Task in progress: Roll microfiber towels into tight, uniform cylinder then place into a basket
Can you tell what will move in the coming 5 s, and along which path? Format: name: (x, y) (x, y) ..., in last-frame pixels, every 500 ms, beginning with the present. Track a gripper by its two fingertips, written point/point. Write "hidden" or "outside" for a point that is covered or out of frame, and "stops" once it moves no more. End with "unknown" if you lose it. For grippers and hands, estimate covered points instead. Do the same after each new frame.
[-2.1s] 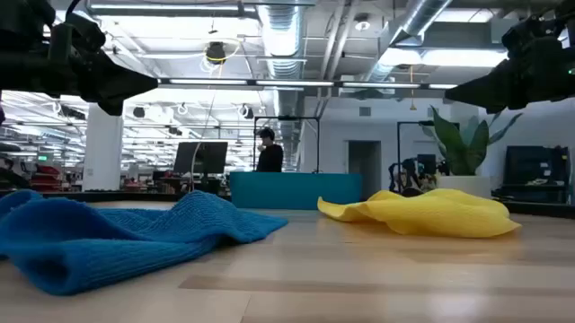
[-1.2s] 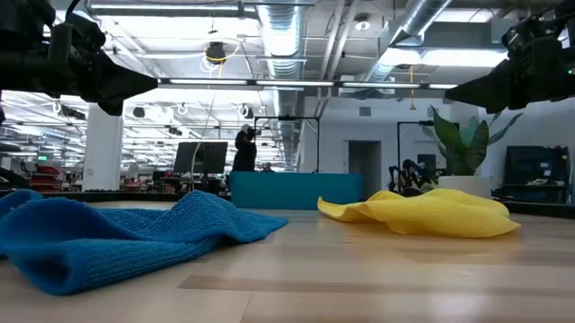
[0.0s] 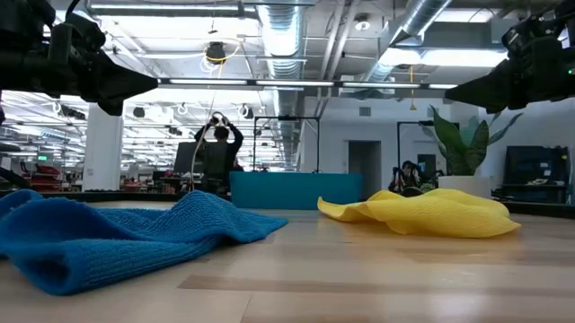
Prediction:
robot's left gripper: (156, 85)/(156, 85) (156, 85)/(156, 85) (156, 85)/(156, 85) (156, 85)/(156, 85) (156, 85)/(156, 85) (155, 82)/(155, 81) (159, 89)/(154, 78) (157, 59)/(150, 44) (177, 69)/(171, 54) (157, 107)/(151, 93) (91, 172)/(88, 165)

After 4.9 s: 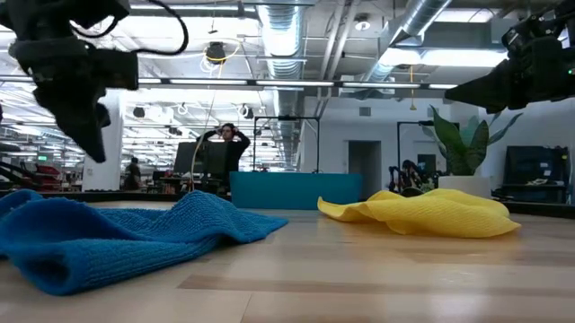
robot's left gripper: (103, 163)/(98, 155) (55, 206)/(51, 205) (39, 222)/(35, 225) (32, 225)/(31, 225) (76, 184)/(76, 184) (85, 171)/(85, 171) (88, 170)/(88, 170) stops
robot's right gripper: (446, 93)/(445, 94) (446, 93)/(445, 94) (446, 93)/(445, 94) (446, 93)/(445, 94) (446, 57)/(445, 58) outside outside (370, 19)/(362, 28) (303, 92)/(298, 99) (273, 182)/(273, 176) (284, 209)/(287, 204)

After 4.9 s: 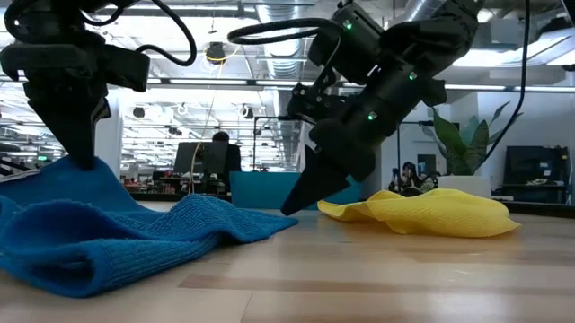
blue microfiber towel: (119, 227) (119, 226) (128, 228) (160, 232) (174, 206) (192, 167) (203, 141) (202, 139) (205, 138) (189, 148) (176, 164)
robot's left gripper: (89, 170)/(89, 170) (97, 164)/(97, 164) (91, 167)/(90, 166) (91, 170)/(91, 170) (82, 162)/(81, 162) (104, 93)/(104, 93) (127, 57)/(127, 57) (152, 52)/(152, 52) (131, 57)/(131, 57) (106, 73)/(106, 73) (36, 120)/(36, 120)
robot's right gripper: (283, 209)/(287, 203) (281, 217)/(285, 212) (289, 226)/(290, 225) (295, 217)/(295, 217) (291, 163)/(291, 163) (299, 66)/(299, 66) (295, 54)/(295, 54) (288, 54)/(288, 54) (283, 55)/(284, 55) (293, 86)/(293, 86) (325, 99)/(325, 99)

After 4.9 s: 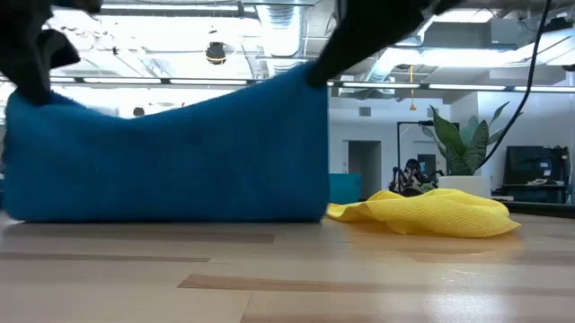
blue microfiber towel: (174, 157) (184, 190) (176, 188) (175, 190) (180, 195) (184, 199) (184, 206) (184, 212) stops
robot's left gripper: (45, 107)/(45, 107) outside outside (66, 163)/(66, 163) (85, 172)/(85, 172) (92, 172)/(92, 173) (99, 171)/(99, 173) (87, 170)/(85, 176) (78, 166)/(74, 169) (85, 122)/(82, 118) (159, 163)/(159, 158)
robot's right gripper: (313, 81)/(313, 81) (355, 149)/(355, 149) (350, 155)/(350, 155) (328, 169)/(328, 169) (322, 179)/(322, 179) (319, 179)/(319, 179) (317, 178)/(319, 174) (325, 181)/(330, 171) (377, 160)/(373, 151) (417, 90)/(411, 91) (368, 100)/(366, 100)

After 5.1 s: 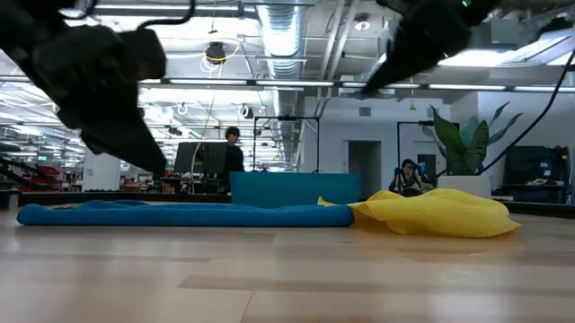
blue microfiber towel: (184, 214) (168, 215) (152, 215) (159, 214) (173, 212) (179, 212) (180, 212) (181, 212) (186, 216) (108, 221) (88, 223)
robot's left gripper: (169, 172)/(170, 167) (165, 222)/(165, 220) (127, 197)/(126, 197) (145, 183)/(148, 183) (153, 211)/(156, 213) (186, 188)/(189, 192) (232, 189)/(236, 191) (230, 212)/(231, 214) (191, 233)/(184, 238) (42, 234)/(4, 240) (4, 194)/outside
robot's right gripper: (362, 92)/(361, 92) (353, 85)/(356, 87) (349, 98)/(352, 99) (347, 98)/(350, 99) (344, 94)/(347, 96) (343, 93)/(347, 95) (343, 93)/(347, 95) (344, 94)/(347, 96) (344, 94)/(347, 96) (344, 95)/(347, 96) (326, 68)/(329, 75)

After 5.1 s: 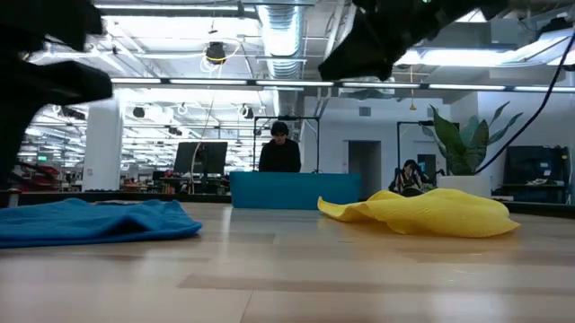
blue microfiber towel: (88, 223) (88, 223) (88, 223) (88, 223) (91, 222) (112, 222) (143, 223) (169, 223) stops
robot's left gripper: outside outside outside outside outside outside outside outside outside (48, 173)/outside (67, 194)/(3, 207)
robot's right gripper: (318, 68)/(321, 75) (238, 86)/(244, 93) (182, 144)/(188, 148) (155, 191)/(163, 193) (175, 207)/(182, 209) (228, 222)/(235, 222) (264, 229)/(269, 227) (292, 170)/(292, 168) (367, 165)/(359, 160) (391, 144)/(383, 143) (339, 162)/(325, 154)

